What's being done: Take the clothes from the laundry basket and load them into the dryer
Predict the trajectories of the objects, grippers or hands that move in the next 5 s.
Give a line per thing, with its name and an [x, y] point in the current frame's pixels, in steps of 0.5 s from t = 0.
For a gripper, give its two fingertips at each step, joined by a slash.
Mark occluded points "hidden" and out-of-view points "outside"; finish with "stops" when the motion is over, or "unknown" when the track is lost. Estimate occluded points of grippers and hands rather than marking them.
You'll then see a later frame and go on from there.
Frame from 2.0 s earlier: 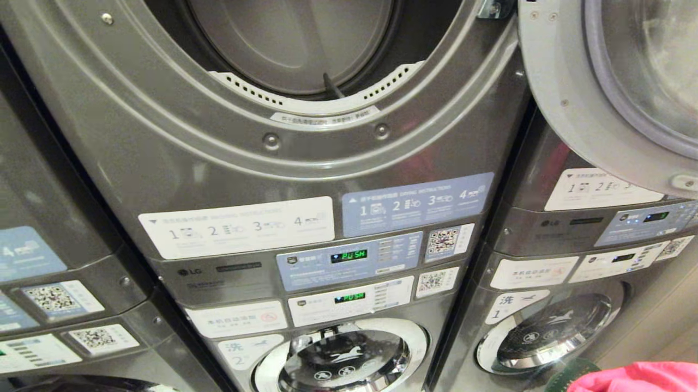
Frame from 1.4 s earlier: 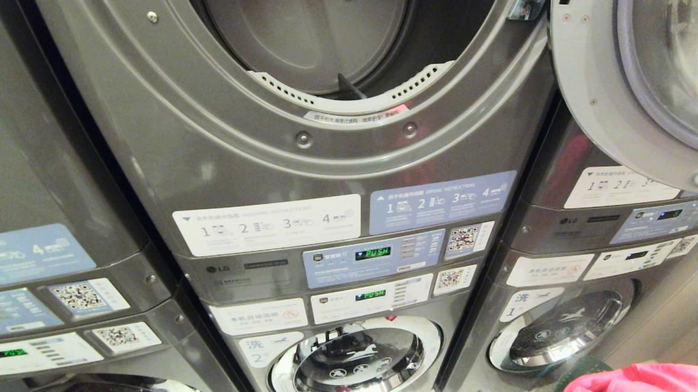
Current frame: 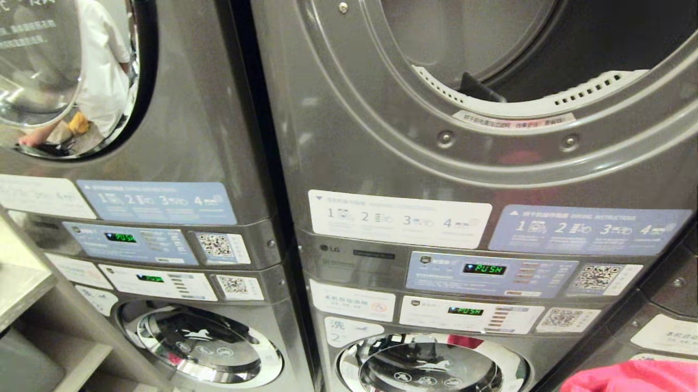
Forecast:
red shirt: [633, 378] [635, 379] [636, 379] [645, 371] [687, 354] [634, 245] [589, 163] [573, 153] [575, 160] [572, 176] [570, 196]

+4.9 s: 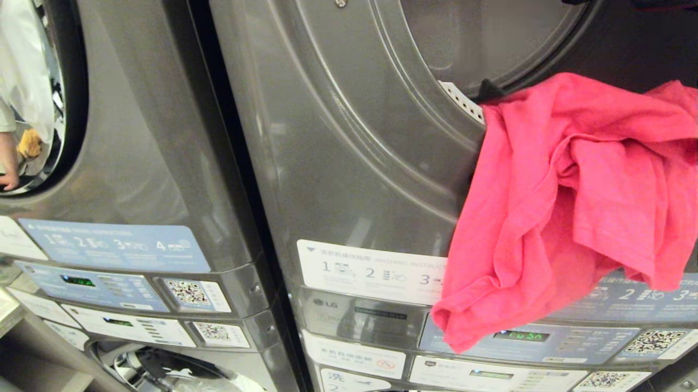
red shirt: [570, 196] [570, 198] [570, 198] [570, 198] [570, 198] [570, 198] [570, 198] [569, 197] [566, 192] [557, 181] [562, 175]
right gripper: outside outside outside outside [670, 301]/[697, 196] [637, 283]/[684, 184] [614, 255]/[661, 186] [617, 216]/[654, 178] [631, 146]/[649, 134] [586, 10]/[593, 7] [546, 11]/[555, 8]

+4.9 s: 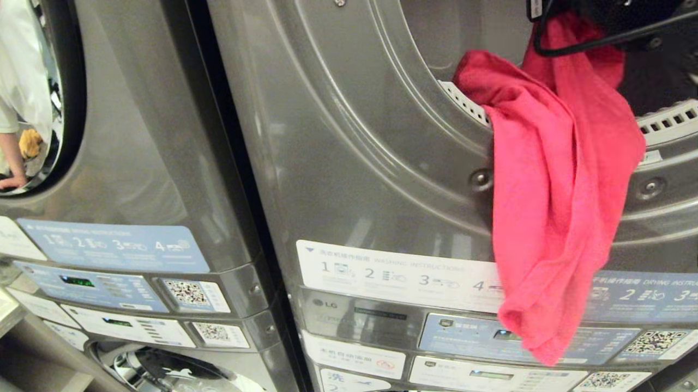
red shirt: [562, 174] [566, 178] [569, 180] [567, 183] [567, 187] [567, 195] stops
right gripper: [548, 9]/[556, 7] [539, 22]/[548, 20] [540, 26]/[549, 24] [517, 21]/[527, 23] [506, 37]/[523, 41] [504, 39]/[548, 48] [565, 21]/[615, 34] [625, 67]/[665, 74] [664, 165]/[691, 157] [659, 202]/[697, 186] [632, 236]/[682, 208]

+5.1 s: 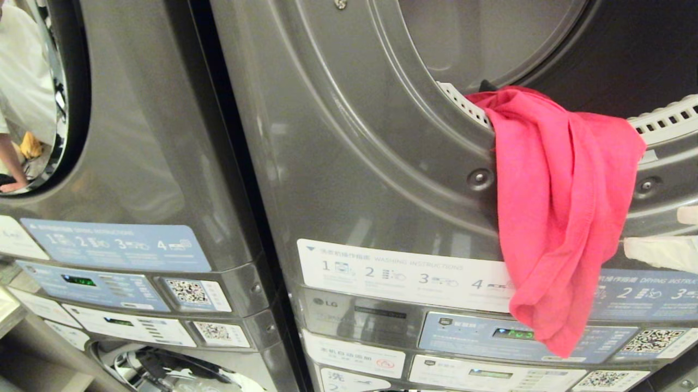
red shirt: [565, 198] [565, 198] [565, 198] [565, 198] [564, 194] [577, 161] [558, 68] [536, 71] [538, 84] [541, 97] [541, 96]
right gripper: [624, 246]/[677, 215] [600, 230]/[650, 212] [566, 225]/[616, 210] [542, 227]/[588, 214] [560, 216]/[577, 210] [600, 141]/[611, 137] [570, 2]/[583, 2] [518, 17]/[530, 19] [526, 41]/[563, 50] [535, 66]/[595, 80] [570, 53]/[635, 78]

